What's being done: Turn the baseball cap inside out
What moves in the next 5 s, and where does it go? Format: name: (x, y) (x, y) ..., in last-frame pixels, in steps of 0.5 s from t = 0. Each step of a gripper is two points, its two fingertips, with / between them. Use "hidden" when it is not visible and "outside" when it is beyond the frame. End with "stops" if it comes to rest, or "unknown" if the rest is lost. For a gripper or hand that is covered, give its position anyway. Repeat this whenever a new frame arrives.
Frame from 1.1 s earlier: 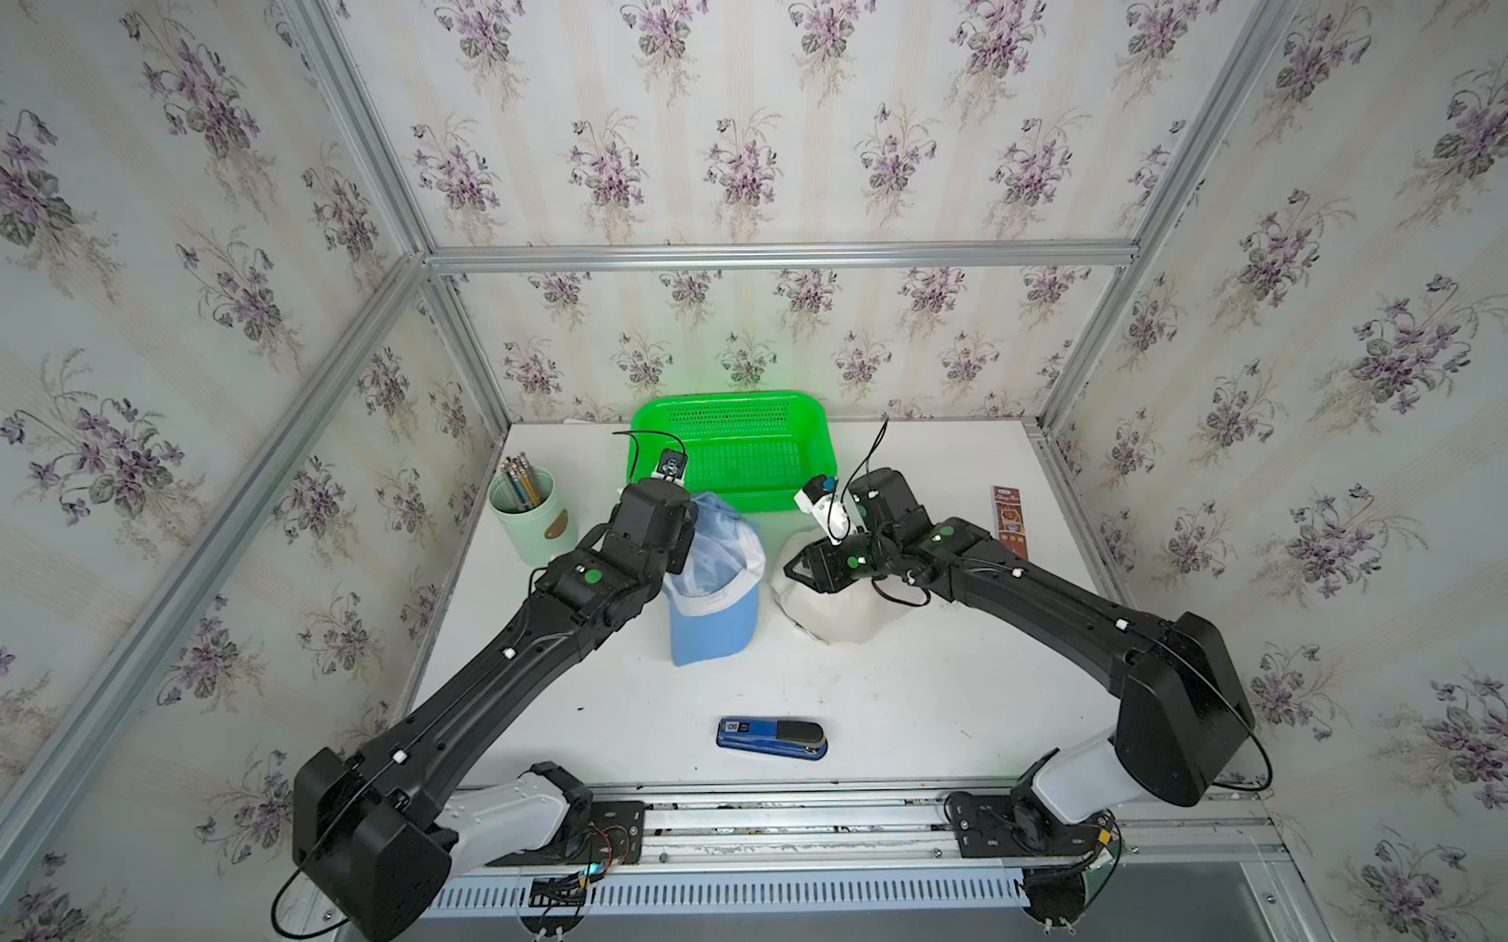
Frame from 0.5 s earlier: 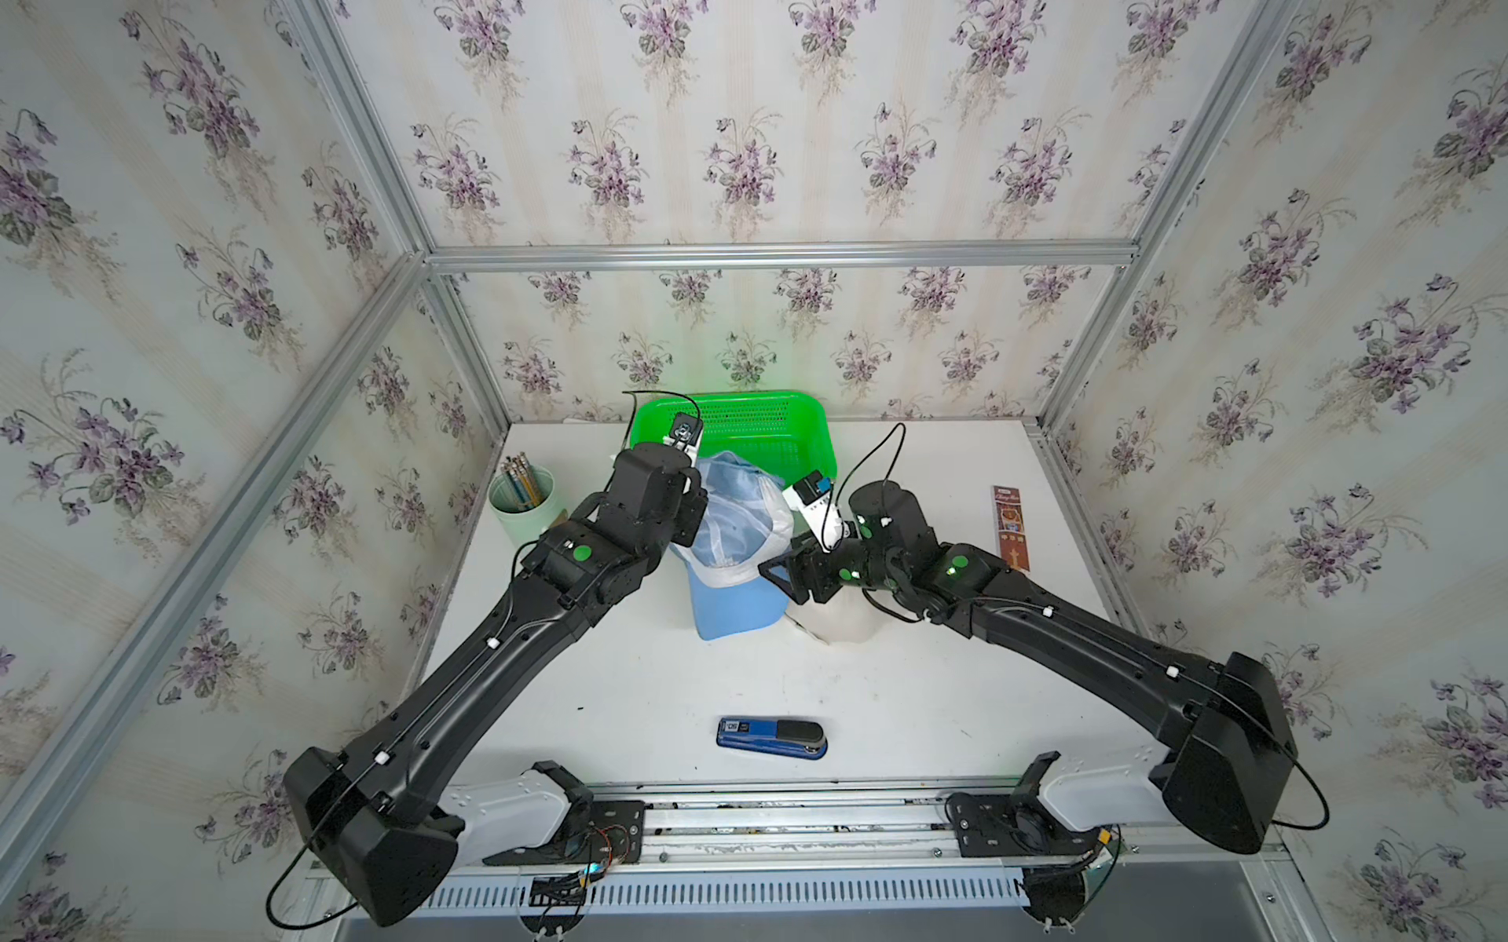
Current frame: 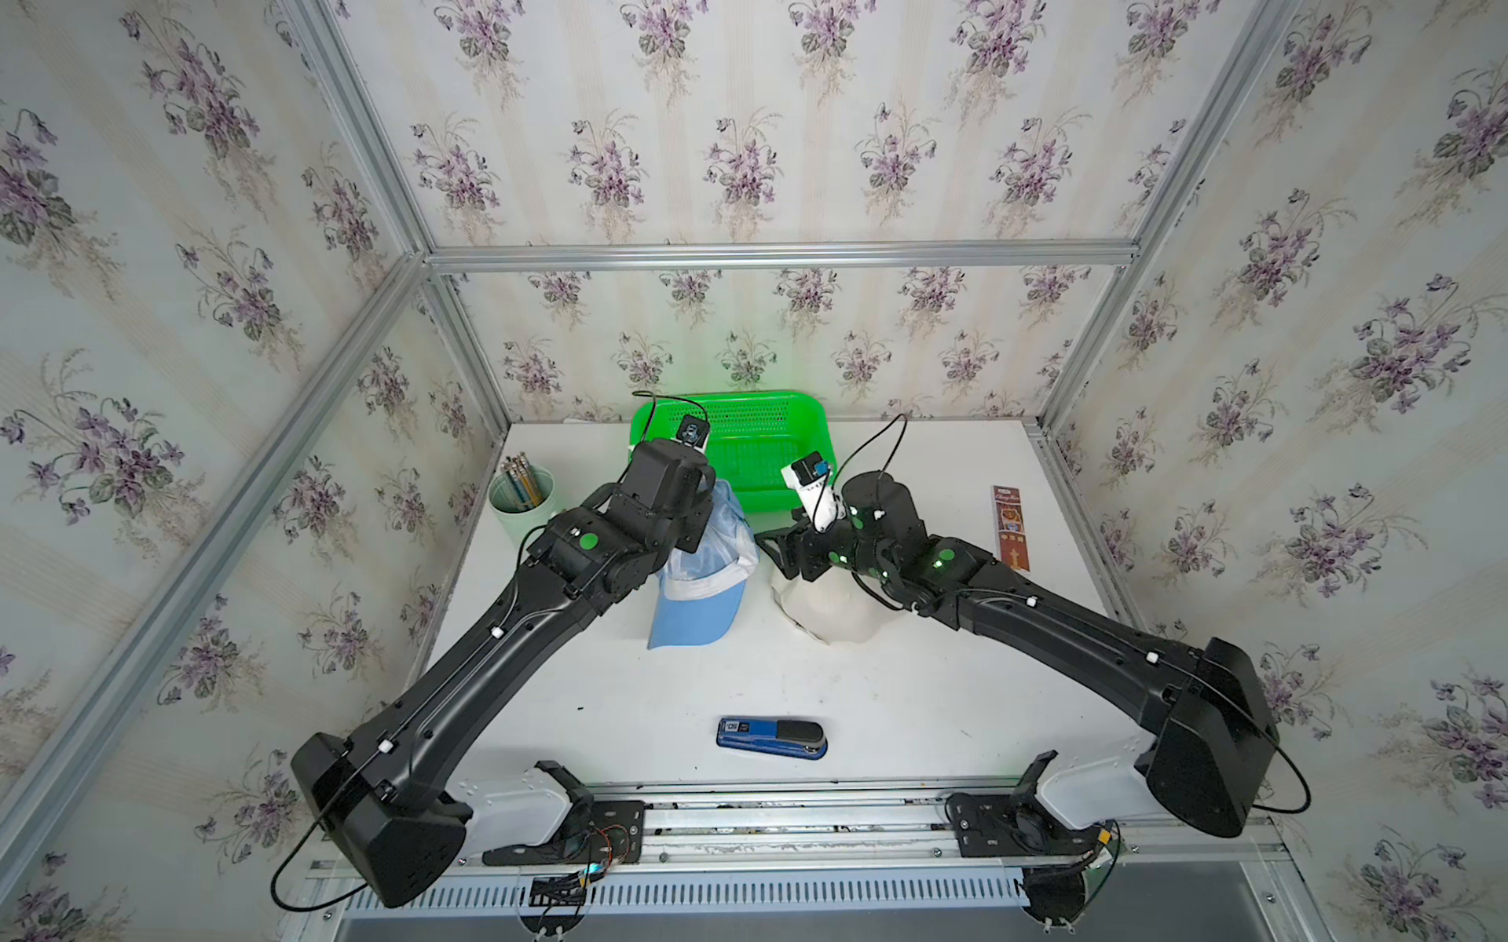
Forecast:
blue baseball cap: (702, 563) (700, 570) (721, 546) (714, 554) (706, 561) (700, 562) (696, 555) (685, 553) (647, 550) (626, 557) (624, 560)
robot's left gripper: (678, 491)/(679, 491) (680, 497)/(681, 498) (679, 506)/(681, 507) (666, 493)/(668, 493) (669, 481)/(670, 481) (675, 517)/(677, 517) (684, 507)/(686, 507) (658, 499)/(664, 499) (598, 491)/(600, 490) (597, 504)/(599, 503) (594, 507)/(595, 506)
robot's right gripper: (756, 539)/(790, 516) (749, 552)/(785, 523) (754, 499)/(763, 495) (739, 506)/(762, 501) (730, 559)/(731, 559) (688, 468)/(690, 467) (683, 492)/(685, 491) (682, 493)/(702, 484) (717, 584)/(740, 555) (674, 608)/(691, 571) (665, 627)/(679, 589)

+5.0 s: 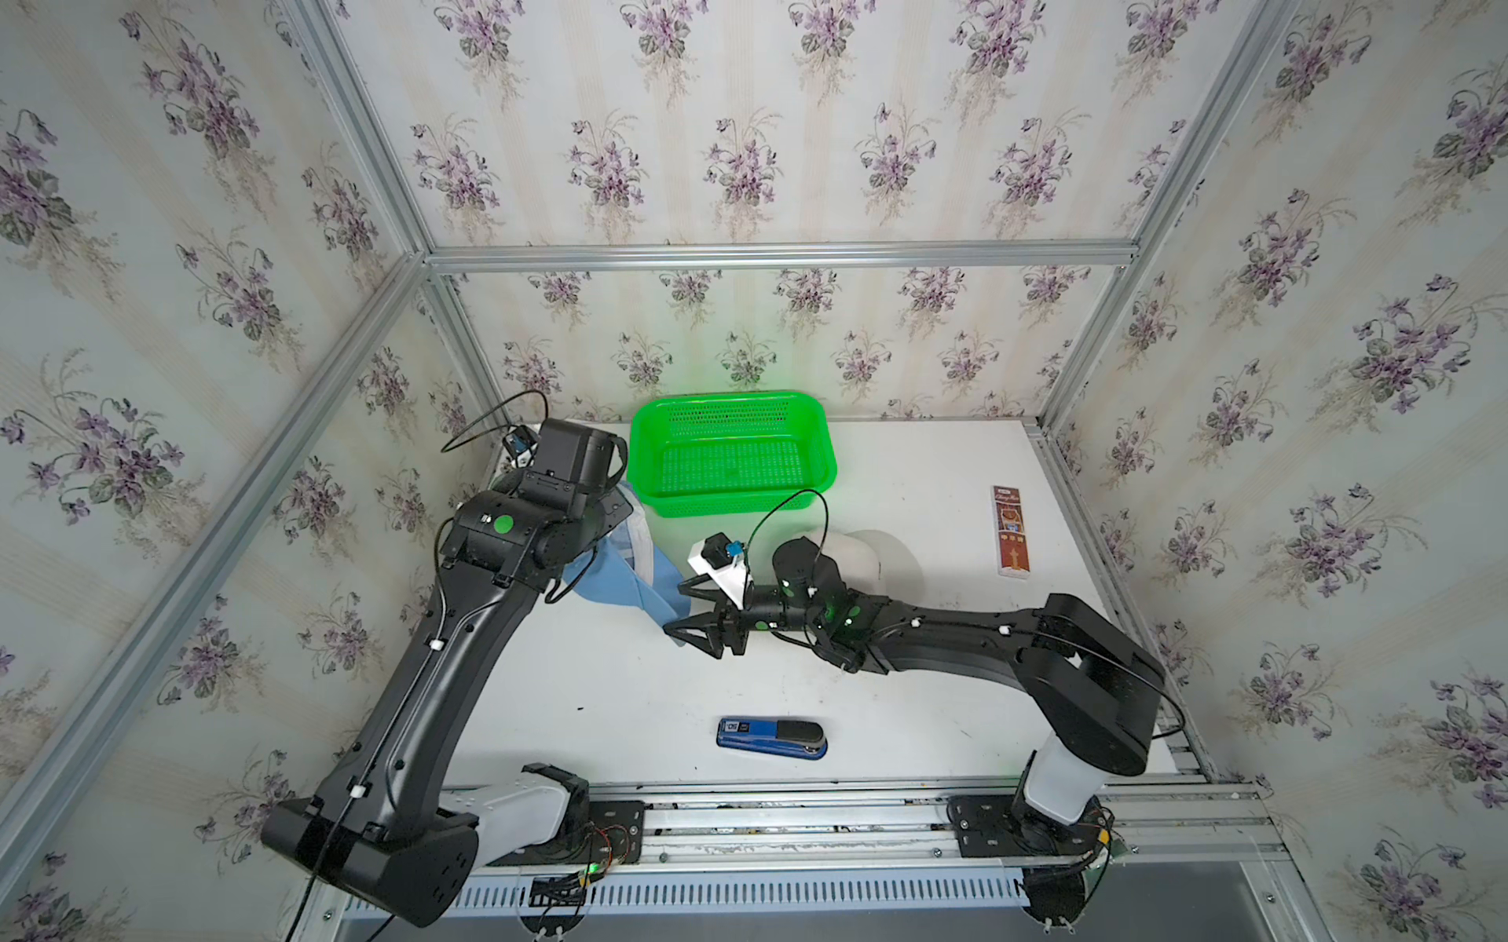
blue baseball cap: (624, 560) (632, 572) (645, 605) (640, 597) (638, 593) (658, 590) (687, 572) stops
robot's left gripper: (594, 507)/(595, 506) (568, 518)/(598, 495) (473, 496)/(532, 474) (490, 498)/(546, 481) (493, 492)/(549, 475) (501, 491)/(557, 475) (513, 489)/(567, 473) (547, 480)/(622, 479) (543, 527)/(608, 531) (517, 566)/(580, 560) (560, 558)/(617, 558)
robot's right gripper: (665, 627)/(679, 589) (671, 588)/(671, 585) (689, 594)/(689, 595) (689, 579)/(691, 580) (670, 590)/(671, 592) (698, 572)/(707, 581) (732, 530)/(751, 537) (756, 507)/(806, 504) (963, 505)/(1020, 522) (969, 548)/(1027, 561) (967, 537)/(1025, 547)

